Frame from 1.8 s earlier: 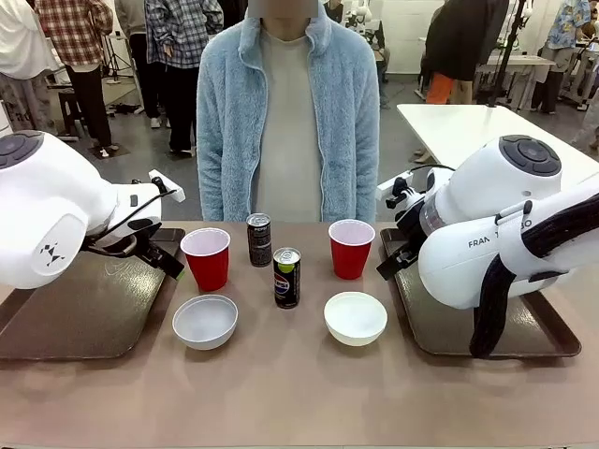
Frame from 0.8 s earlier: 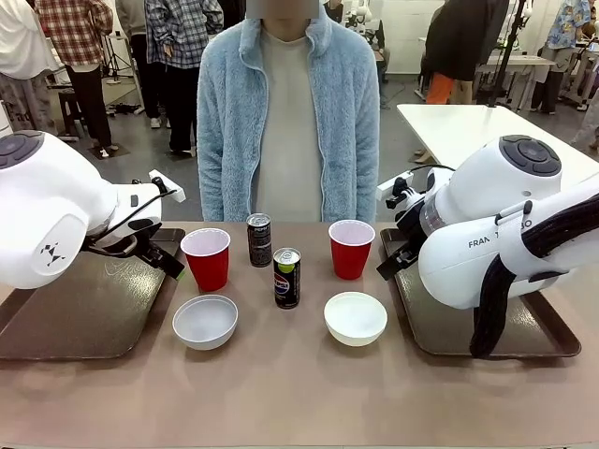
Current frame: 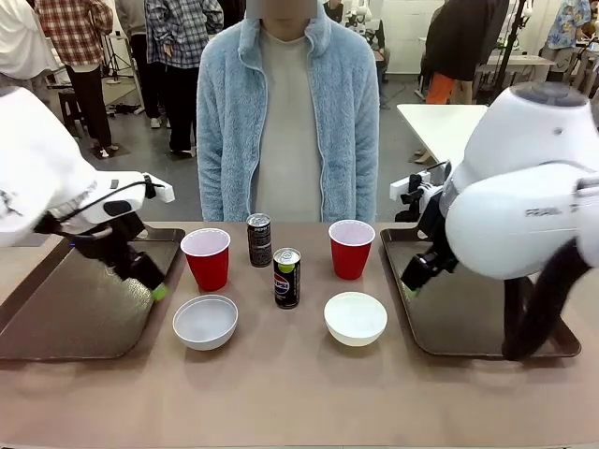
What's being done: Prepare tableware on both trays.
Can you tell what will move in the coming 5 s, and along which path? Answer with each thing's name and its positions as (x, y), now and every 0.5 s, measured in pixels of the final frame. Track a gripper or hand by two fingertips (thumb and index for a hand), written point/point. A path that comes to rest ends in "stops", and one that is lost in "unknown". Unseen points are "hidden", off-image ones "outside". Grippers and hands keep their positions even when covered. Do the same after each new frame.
black Pepsi can: (259, 240) (259, 240) (259, 240) (259, 240) (259, 240) (259, 240) (259, 240) (270, 188) (287, 138) (341, 156) (421, 204)
hand on the right: outside outside outside outside (332, 197)/(336, 206) (293, 206)/(301, 218) (264, 224)/(265, 237) (262, 184)/(262, 195) (278, 137)/(279, 143) (329, 155)/(341, 160) (404, 204)/(432, 208)
robot's left gripper: (160, 297)/(129, 278) (127, 312)/(96, 293) (126, 284)/(102, 274) (62, 229)/(66, 249) (39, 248)/(37, 273) (28, 250)/(25, 275) (28, 251)/(24, 276) (28, 251)/(24, 276) (28, 251)/(24, 276) (71, 217)/(44, 237) (140, 253)/(100, 252)
robot's right gripper: (449, 270)/(413, 291) (491, 285)/(450, 312) (486, 260)/(449, 274) (558, 253)/(545, 231) (553, 294)/(540, 266) (565, 301)/(548, 272) stops

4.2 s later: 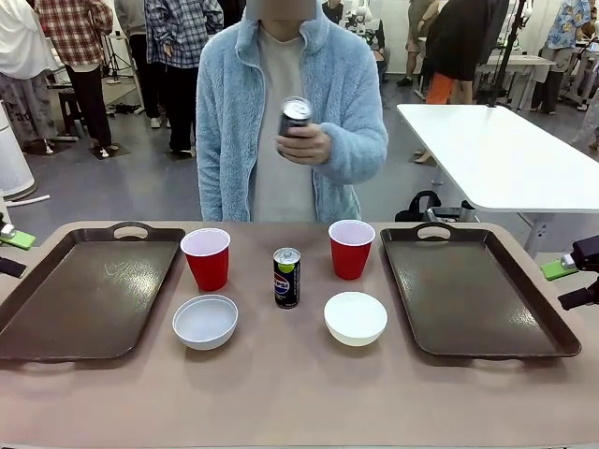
black Pepsi can: (294, 127) (373, 175) (452, 223) (484, 242) stops
red plastic cup: (207, 259) (207, 259) (207, 259) (207, 259) (207, 259) (207, 259) (207, 259) (208, 259) (208, 259) (183, 245) (125, 240)
pale grey bowl: (205, 323) (205, 323) (205, 323) (205, 323) (205, 323) (205, 323) (204, 323) (163, 304) (111, 280) (76, 268) (46, 308)
hand on the left: outside outside outside outside outside outside outside outside (231, 250)/(185, 259) (208, 235)/(158, 242) (150, 233)/(103, 233)
hand on the right: (285, 126)/(286, 131) (359, 175)/(377, 179) (434, 224)/(468, 227) outside outside outside outside outside outside outside outside
robot's left gripper: (35, 245)/(27, 271) (102, 214)/(66, 226) (160, 278)/(119, 273) (188, 295)/(148, 287) (184, 314)/(173, 312) (185, 316)/(181, 315) (183, 318)/(181, 317) (170, 300)/(168, 300) (101, 265)/(99, 265) (36, 264)/(35, 264) (38, 295)/(37, 295)

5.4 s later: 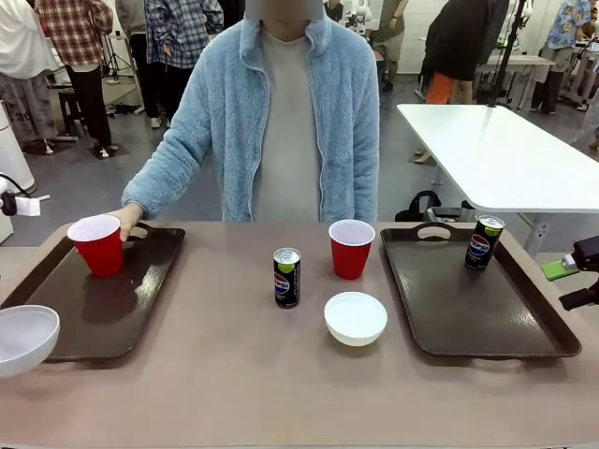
red plastic cup: (351, 249) (351, 249) (351, 249) (351, 249) (351, 249) (351, 249) (351, 249) (350, 248) (349, 248) (335, 219) (300, 144)
pale grey bowl: (14, 341) (33, 315) (79, 285) (87, 293) (93, 298) stops
hand on the left: (123, 239)/(79, 236) (96, 197)/(92, 195) outside outside outside outside outside outside outside outside outside
hand on the right: outside outside outside outside outside outside outside (340, 203)/(356, 215) (332, 236)/(362, 255) (325, 211)/(340, 229) (308, 146)/(288, 163)
robot's left gripper: outside (6, 310)/(5, 310) (55, 287)/(53, 287) (72, 298)/(65, 299) (76, 296)/(59, 297) (61, 281)/(24, 283) (45, 275)/(2, 275) (42, 266)/(11, 273) outside outside outside
robot's right gripper: (564, 303)/(547, 274) (564, 303)/(547, 274) (564, 303)/(547, 274) (564, 303)/(547, 274) (564, 303)/(547, 274) (564, 303)/(547, 274) (564, 303)/(547, 274) (565, 302)/(548, 273) (547, 275)/(509, 258) (473, 288)/(425, 284) (454, 288)/(407, 289)

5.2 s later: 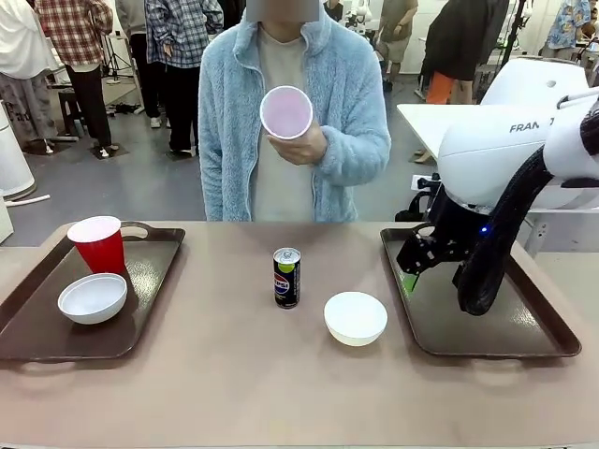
black Pepsi can: (286, 278) (286, 278) (286, 278) (286, 278) (286, 278) (286, 278) (286, 278) (286, 278) (286, 278) (286, 278) (254, 256)
red plastic cup: (286, 114) (363, 170) (439, 226) (500, 271) stops
white bowl: (356, 319) (356, 319) (356, 319) (356, 319) (356, 319) (356, 319) (356, 319) (356, 320) (356, 325) (410, 314) (441, 311)
hand on the left: outside outside outside outside outside outside outside outside (220, 218)/(212, 227) (271, 238)/(251, 260) (257, 231)/(233, 249)
hand on the right: (301, 120)/(268, 137) (362, 171)/(356, 181) (422, 223)/(444, 226) (448, 251)/(485, 251) (359, 202)/(365, 208) outside outside outside outside outside outside
robot's right gripper: (457, 286)/(410, 286) (452, 290)/(406, 291) (531, 294)/(479, 316) (512, 303)/(462, 317) (434, 297)/(389, 299) (405, 302)/(360, 303) (385, 313)/(376, 313) (381, 320)/(380, 320) (385, 320)/(383, 320) (438, 308)/(436, 309) (500, 309)/(497, 309)

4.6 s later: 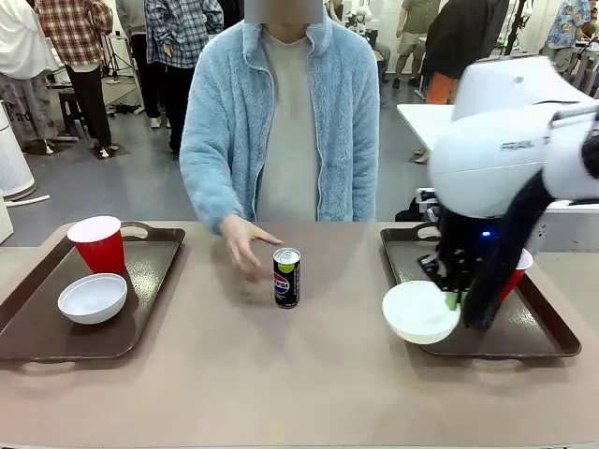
black Pepsi can: (286, 278) (246, 250) (205, 223) (144, 230) (144, 241) stops
white bowl: (421, 312) (446, 311) (470, 309) (460, 307) (451, 320) stops
hand on the left: (282, 242)/(259, 267) (251, 229)/(226, 245) (220, 215)/(194, 224) (157, 221)/(129, 223) (153, 214)/(132, 211) (209, 220)/(202, 228) outside outside outside outside outside
robot's right gripper: (452, 306)/(450, 306) (505, 307)/(503, 307) (505, 307)/(503, 307) (491, 306)/(489, 306) (500, 319)/(462, 315) (504, 304)/(470, 302) (535, 294)/(486, 292) (530, 296)/(481, 294) (530, 296)/(481, 294) (533, 266)/(496, 246) (594, 269)/(585, 231)

